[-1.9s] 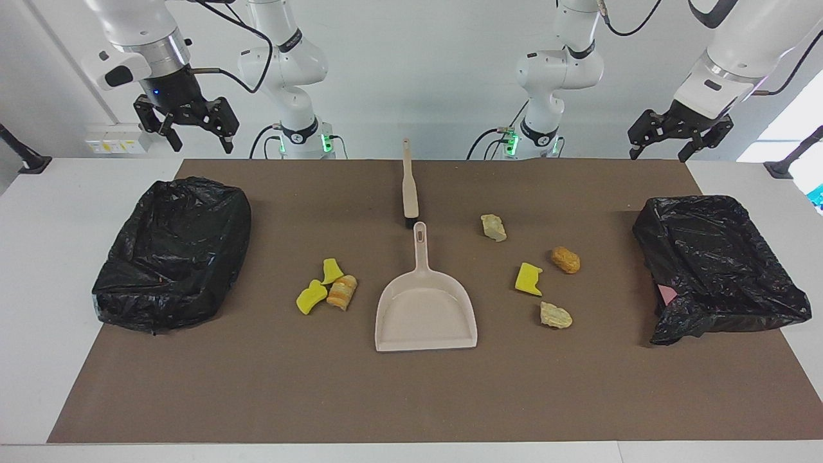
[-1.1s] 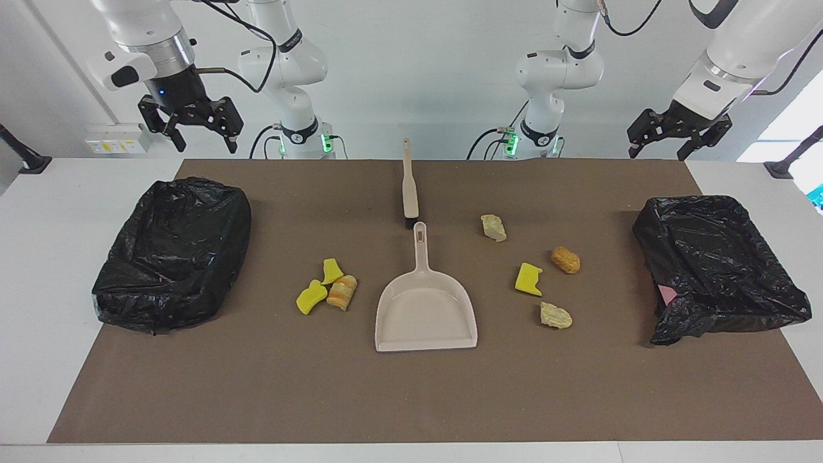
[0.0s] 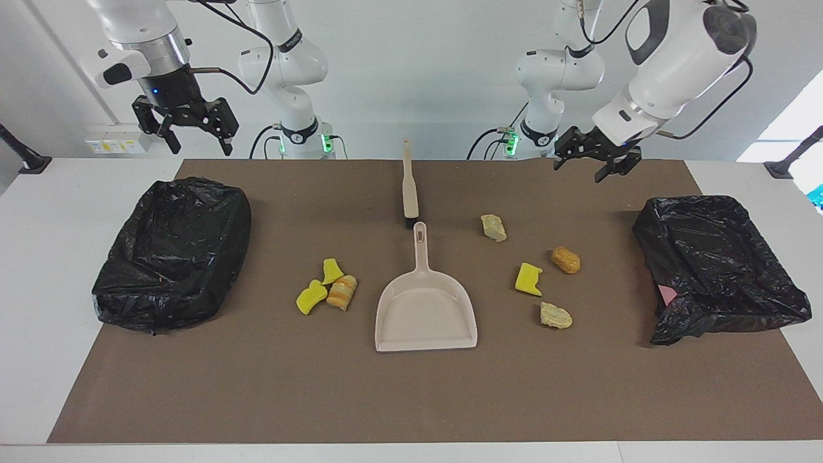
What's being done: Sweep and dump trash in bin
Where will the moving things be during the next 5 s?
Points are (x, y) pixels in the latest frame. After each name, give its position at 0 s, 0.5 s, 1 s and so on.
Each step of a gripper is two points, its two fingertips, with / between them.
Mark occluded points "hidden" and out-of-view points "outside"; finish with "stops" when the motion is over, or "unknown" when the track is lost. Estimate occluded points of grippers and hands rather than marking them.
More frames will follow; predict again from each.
beige hand brush: (410, 190) (410, 190) (410, 190) (410, 190) (410, 190) (410, 190) (409, 190) (424, 190) (463, 199) (524, 218) (576, 253)
robot's left gripper: (557, 168)/(595, 179) (484, 171)/(520, 180) (433, 166)/(466, 173) (397, 168)/(428, 172) (394, 161)/(423, 165) (395, 166)/(420, 169) (402, 170)/(416, 171) (419, 170)/(427, 170) (453, 173)/(462, 172) (506, 193)/(514, 190) (561, 225)/(570, 223)
robot's right gripper: (179, 151)/(227, 153) (172, 151)/(219, 154) (169, 151)/(216, 154) (170, 152)/(217, 155) (170, 152)/(217, 155) (173, 151)/(219, 154) (174, 151)/(221, 153) (174, 150)/(220, 153) (174, 149)/(220, 152) (193, 150)/(240, 151) (301, 191)/(346, 193)

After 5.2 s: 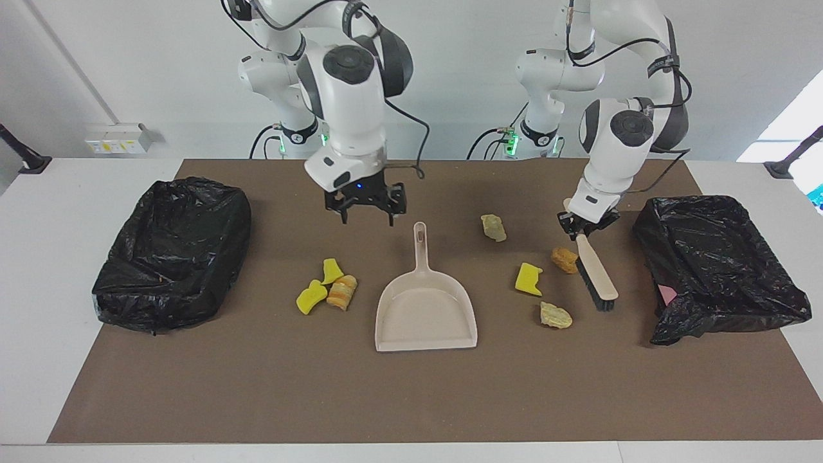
beige hand brush: (593, 268) (593, 300) (562, 285) (533, 261) (552, 248) (589, 230) (583, 233) (537, 224) (505, 221) (460, 211) (491, 233)
beige dustpan: (426, 304) (426, 304) (426, 304) (424, 301) (418, 287) (422, 244) (417, 244) (423, 239) (429, 242) stops
pale bread chunk: (494, 228) (494, 228) (494, 228) (494, 228) (494, 228) (494, 228) (494, 228) (493, 228) (482, 228) (437, 228) (431, 228)
notched yellow sponge piece: (529, 279) (528, 279) (526, 276) (511, 256) (507, 252) (507, 252) (507, 252) (505, 252) (472, 252) (428, 254) (423, 255)
golden-brown bread roll: (566, 260) (566, 260) (562, 258) (562, 257) (562, 257) (562, 257) (562, 257) (529, 253) (496, 253) (453, 252) (447, 252)
pale torn bread piece: (556, 315) (554, 314) (529, 301) (494, 283) stops
robot's left gripper: (573, 238)/(583, 237) (589, 271)/(599, 272) (573, 261)/(583, 265) (543, 233)/(550, 239) (569, 218)/(579, 223) (585, 201)/(595, 202) (572, 207)/(581, 207) (523, 202)/(532, 200) (494, 200)/(502, 199) (450, 189)/(458, 190) (476, 206)/(485, 206)
robot's right gripper: (345, 220)/(388, 222) (399, 251)/(436, 253) (401, 251)/(434, 250) (414, 249)/(426, 248) (400, 230)/(412, 228) (367, 207)/(375, 198) (359, 234)/(362, 224) (369, 232)/(370, 222) (376, 235)/(378, 226) stops

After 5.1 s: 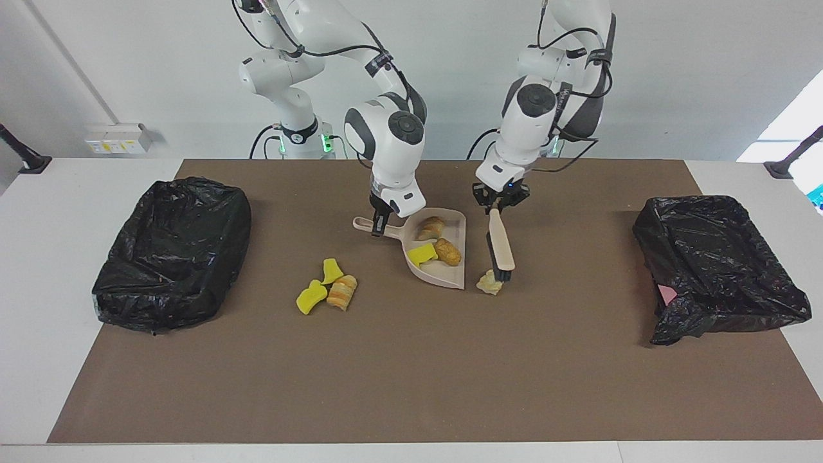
beige hand brush: (499, 238) (528, 263) (485, 247) (473, 236) (508, 245) (484, 224) (455, 204) (449, 199) stops
beige dustpan: (430, 244) (431, 244) (431, 244) (430, 244) (412, 239) (325, 224) (221, 213) (144, 212) (147, 217) (144, 207) (130, 180)
pale bread chunk: (431, 228) (433, 228) (433, 228) (432, 227) (415, 220) (337, 203) (246, 194) (176, 198) (190, 202) (203, 201) (198, 203)
notched yellow sponge piece: (423, 255) (420, 253) (418, 249) (412, 237) (395, 231) (307, 213) (205, 200) (138, 199) (167, 211) (185, 215) (176, 224)
golden-brown bread roll: (447, 252) (445, 253) (441, 249) (430, 238) (415, 232) (329, 217) (229, 206) (161, 210) (190, 218) (203, 220) (201, 223)
pale torn bread piece: (491, 282) (489, 281) (461, 269) (436, 258) (421, 254) (332, 241) (227, 232) (153, 235) (179, 240) (195, 240) (192, 244)
robot's left gripper: (489, 214)/(498, 214) (528, 236)/(537, 238) (486, 219)/(494, 223) (484, 213)/(492, 217) (506, 220)/(515, 221) (475, 196)/(484, 195) (444, 182)/(452, 182) (438, 180)/(447, 180) (428, 181)/(457, 179) (463, 202)/(495, 199) (537, 216)/(574, 214)
robot's right gripper: (376, 235)/(378, 226) (377, 228)/(381, 219) (377, 228)/(381, 219) (377, 228)/(381, 219) (360, 219)/(365, 210) (279, 192)/(287, 183) (147, 177)/(159, 168) (65, 173)/(77, 165) (70, 192)/(76, 181) (66, 188)/(71, 177) (45, 142)/(51, 132)

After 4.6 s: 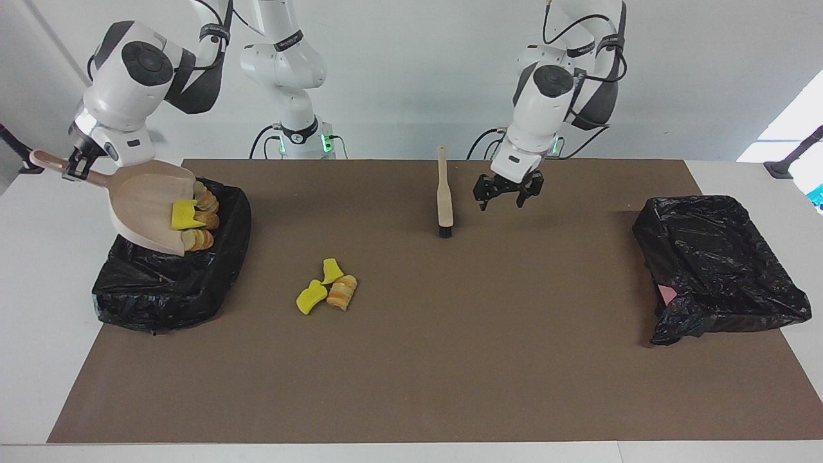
beige dustpan: (144, 203) (125, 171) (189, 198) (266, 236) (349, 280) (414, 311) (463, 328) stops
notched yellow sponge piece: (186, 215) (172, 228) stops
robot's left gripper: (481, 208)/(515, 205) (556, 215)/(594, 215) (596, 194)/(637, 197) (617, 182)/(660, 185) (616, 182)/(659, 185) (611, 181)/(654, 184) (608, 180)/(651, 183) (608, 179)/(651, 183) (608, 182)/(651, 185) (554, 208)/(597, 215) (492, 249)/(533, 253)
robot's right gripper: (68, 178)/(72, 167) (42, 137)/(49, 126) (101, 151)/(111, 142) (219, 179)/(233, 174) (326, 218)/(340, 216) (413, 247)/(426, 247) (455, 268)/(467, 268) (446, 268)/(469, 269) (433, 218)/(470, 216) (430, 169)/(462, 164) (428, 171)/(458, 169)

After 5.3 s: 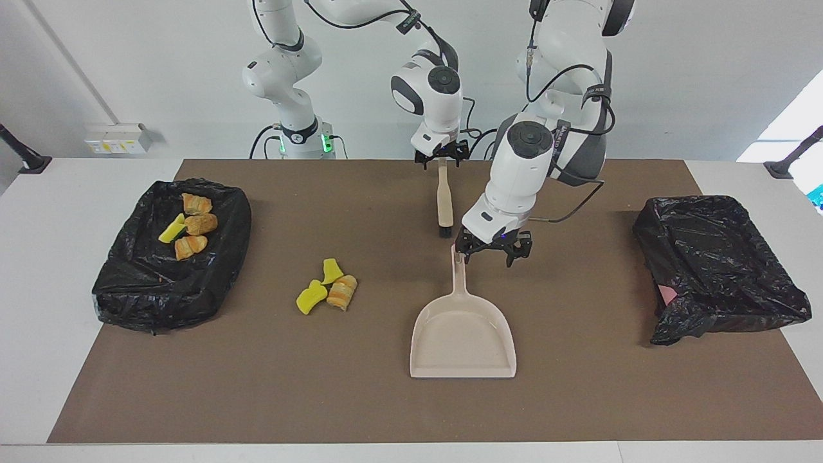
beige hand brush: (445, 198) (445, 198) (444, 197) (420, 190) (368, 199) (305, 236) (306, 245) (334, 245) (371, 237) (351, 231) (310, 258)
beige dustpan: (463, 331) (463, 331) (463, 331) (464, 330) (475, 323) (485, 298) (464, 273) (435, 257) (423, 255) (422, 258) (424, 262)
small yellow-green sponge piece: (332, 270) (332, 270) (332, 270) (332, 270) (332, 270) (332, 270) (338, 271) (357, 270) (399, 265) (409, 264) (413, 264)
long yellow-green sponge piece: (311, 297) (311, 297) (311, 297) (311, 297) (311, 297) (311, 297) (316, 296) (325, 294) (333, 295) (331, 307) (341, 300)
striped croissant piece: (342, 292) (342, 292) (342, 292) (342, 292) (342, 292) (342, 292) (348, 293) (359, 294) (374, 298) (374, 298) (380, 296)
robot's left gripper: (467, 262)/(505, 265) (453, 263)/(490, 267) (443, 269)/(478, 271) (453, 270)/(465, 271) (473, 258)/(486, 259) (509, 232)/(522, 237) (510, 218)/(519, 226) (480, 221)/(486, 229) (473, 224)/(478, 232) (473, 229)/(478, 238) (475, 231)/(481, 239)
robot's right gripper: (427, 167)/(456, 165) (434, 167)/(449, 166) (437, 168)/(445, 168) (417, 153)/(425, 153) (372, 163)/(381, 164) (296, 197)/(306, 198) (283, 212)/(292, 210) (318, 211)/(327, 209) (362, 203)/(370, 199) (327, 184)/(337, 181) (276, 240)/(286, 237)

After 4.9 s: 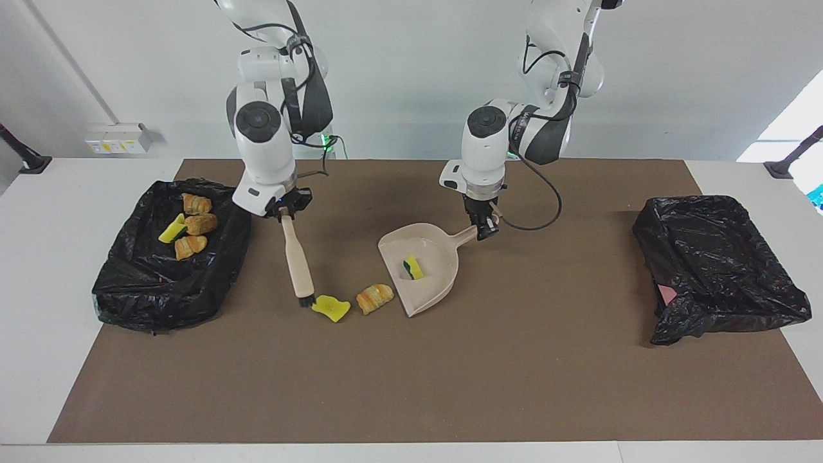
beige hand brush: (297, 260) (344, 252) (392, 244) (378, 212) (365, 205) (367, 162) (394, 177) (401, 190) (406, 198) stops
beige dustpan: (424, 262) (422, 259) (420, 256) (416, 264) (427, 270) (463, 272) (533, 265) (618, 255) (687, 243) (733, 242) (771, 238)
small yellow-green sponge piece: (413, 268) (415, 255) (417, 242) (410, 249) (422, 255) (456, 254) (526, 246) (609, 235) (675, 225) (715, 227) (729, 234)
long yellow-green sponge piece: (331, 307) (370, 279) (410, 250) (419, 270) (432, 275) (468, 278) (537, 271) (622, 260) (690, 248) (729, 249) (743, 252)
striped croissant piece: (374, 298) (397, 289) (420, 279) (406, 294) (420, 300) (455, 303) (525, 298) (610, 286) (682, 273) (717, 275) (737, 277)
robot's left gripper: (475, 231)/(481, 239) (475, 230)/(480, 239) (473, 230)/(477, 239) (470, 242)/(474, 250) (484, 249)/(489, 258) (523, 252)/(529, 262) (597, 247)/(603, 258) (687, 241)/(693, 253) (769, 209)/(778, 219) outside outside
robot's right gripper: (282, 219)/(292, 217) (311, 248)/(320, 245) (370, 209)/(379, 205) (360, 175)/(369, 172) (357, 165)/(367, 164) (362, 124)/(371, 123) (391, 143)/(400, 143) (398, 158)/(406, 157) (402, 166)/(410, 166) (400, 165)/(424, 164) (392, 169)/(425, 166)

